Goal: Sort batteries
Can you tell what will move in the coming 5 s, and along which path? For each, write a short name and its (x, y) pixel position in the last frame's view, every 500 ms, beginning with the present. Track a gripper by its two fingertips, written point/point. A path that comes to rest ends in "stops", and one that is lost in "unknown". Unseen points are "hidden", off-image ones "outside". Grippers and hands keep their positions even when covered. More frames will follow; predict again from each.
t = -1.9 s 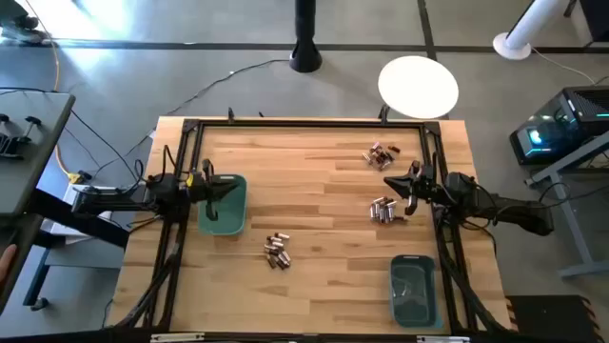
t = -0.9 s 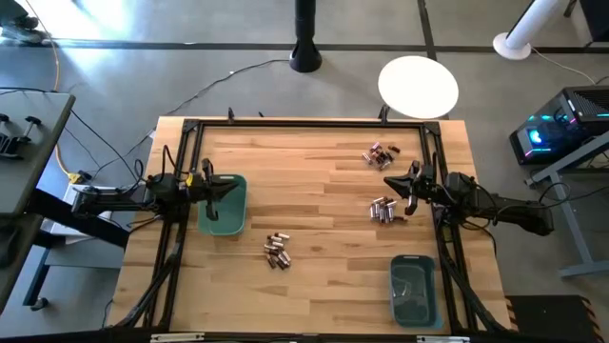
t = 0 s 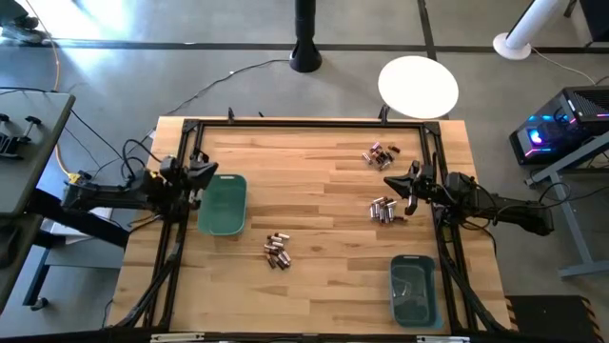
silver and black battery: (277, 244) (277, 244) (277, 244) hidden hidden hidden (290, 252) (292, 255) (293, 256) (291, 254) (290, 251)
robot's left gripper: (220, 165)/(220, 165) (281, 173)/(282, 176) (294, 213)/(290, 225) (291, 233)/(286, 243) (288, 232)/(285, 242) (287, 234)/(287, 235) (288, 231)/(288, 231) (290, 229)/(288, 239) (288, 231)/(287, 239) (290, 225)/(289, 227) (270, 194)/(270, 196)

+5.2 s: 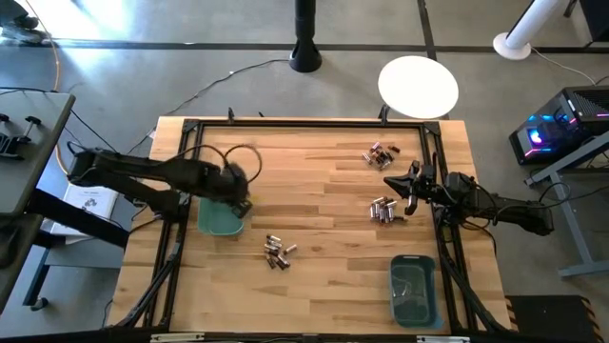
silver and black battery: (289, 250) (289, 248) (288, 246) (288, 246) (288, 246) (288, 246) (288, 246) hidden hidden (275, 225) (275, 223)
robot's left gripper: (236, 194)/(237, 196) (228, 202)/(229, 203) (229, 203)/(232, 205) (229, 198)/(236, 205) (265, 194)/(268, 204) (293, 224)/(292, 234) (287, 237)/(288, 248) (288, 237)/(288, 245) (301, 230)/(301, 232) (255, 207)/(256, 209) (231, 203)/(233, 205)

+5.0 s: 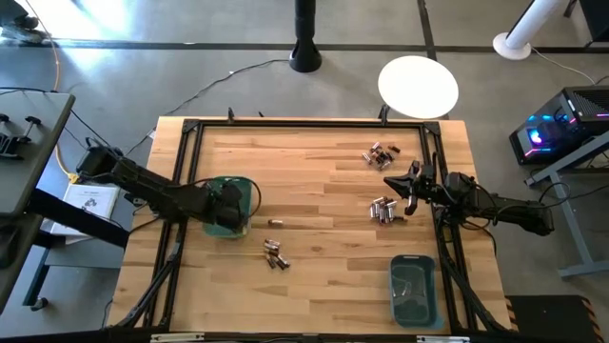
robot's left gripper: (231, 203)/(233, 205) (234, 206)/(235, 208) (229, 203)/(236, 211) (277, 220)/(276, 230) (277, 219)/(277, 229) (277, 220)/(277, 226) (278, 223)/(278, 226) (288, 220)/(289, 222) (238, 197)/(239, 199) (231, 206)/(233, 208) (232, 207)/(233, 208)

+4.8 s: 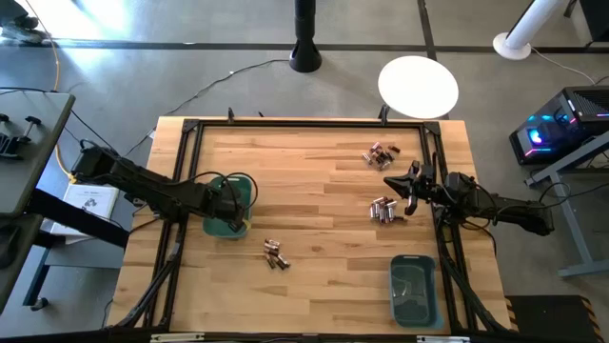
robot's left gripper: (232, 207)/(233, 208) (232, 206)/(234, 207) (229, 202)/(234, 208) (268, 211)/(269, 220) (281, 240)/(279, 250) (278, 231)/(276, 241) (278, 232)/(275, 242) (278, 235)/(275, 244) (277, 234)/(275, 242) (283, 230)/(283, 232) (247, 197)/(247, 199)

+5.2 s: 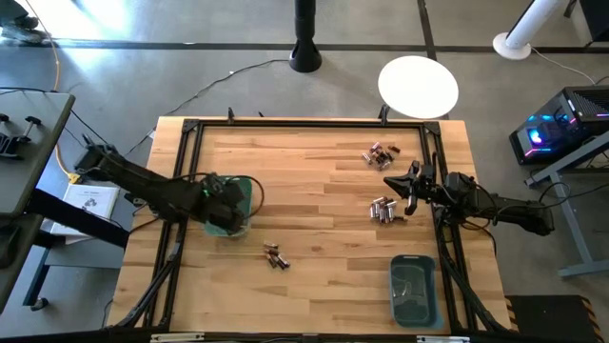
robot's left gripper: (235, 199)/(236, 201) (237, 208)/(238, 209) (241, 212)/(242, 214) (241, 209)/(244, 213) (239, 206)/(243, 214) (261, 208)/(263, 217) (295, 248)/(292, 259) (304, 251)/(299, 265) (294, 255)/(288, 267) (293, 250)/(290, 256) (293, 248)/(293, 250)

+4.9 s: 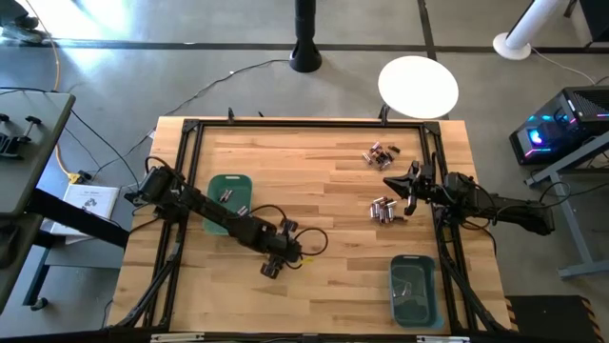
robot's left gripper: (292, 249)/(291, 252) (294, 233)/(293, 235) (234, 201)/(235, 202) (235, 201)/(236, 203) (232, 199)/(234, 201) (228, 193)/(234, 201) (278, 225)/(276, 235) (280, 236)/(277, 248) (277, 235)/(275, 244) (286, 235)/(285, 236) (263, 202)/(264, 204)

